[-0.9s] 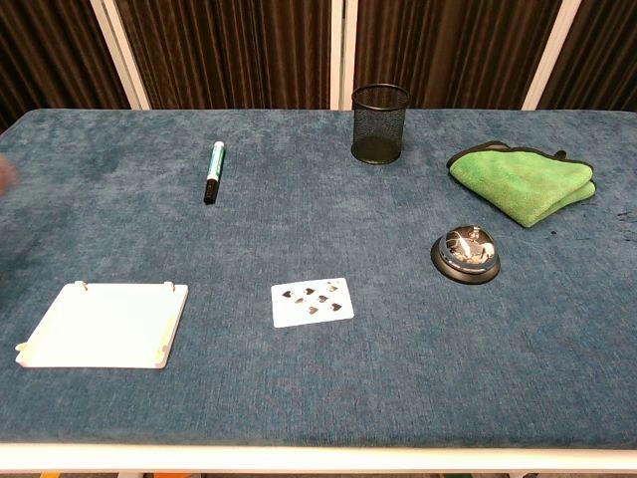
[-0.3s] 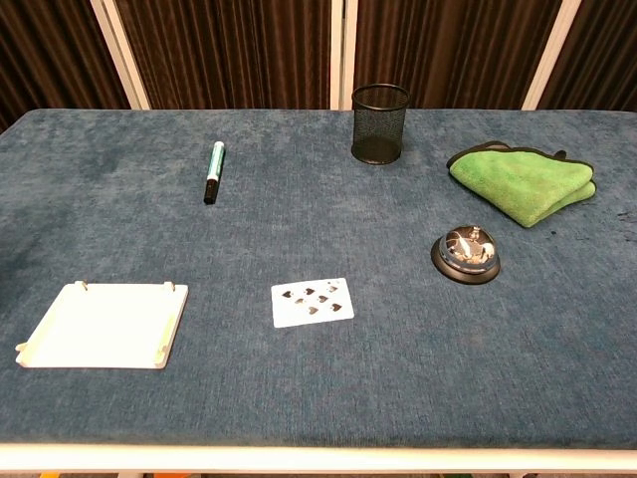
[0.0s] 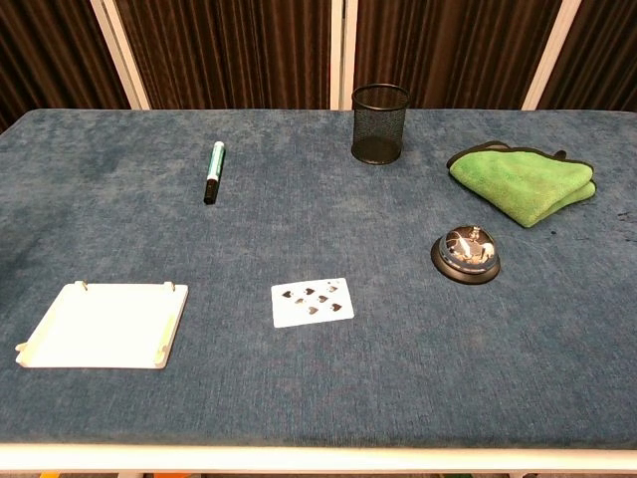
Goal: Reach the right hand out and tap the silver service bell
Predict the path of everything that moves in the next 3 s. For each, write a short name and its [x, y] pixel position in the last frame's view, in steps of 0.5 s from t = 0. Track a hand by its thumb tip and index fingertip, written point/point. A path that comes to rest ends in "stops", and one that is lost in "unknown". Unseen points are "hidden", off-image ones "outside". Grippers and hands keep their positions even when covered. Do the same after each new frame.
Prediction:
right five-fingered robot hand: outside [635, 199]/[593, 157] [551, 254]/[492, 218] [530, 260]/[473, 225] [532, 251]/[475, 214] [538, 249]/[481, 213] outside

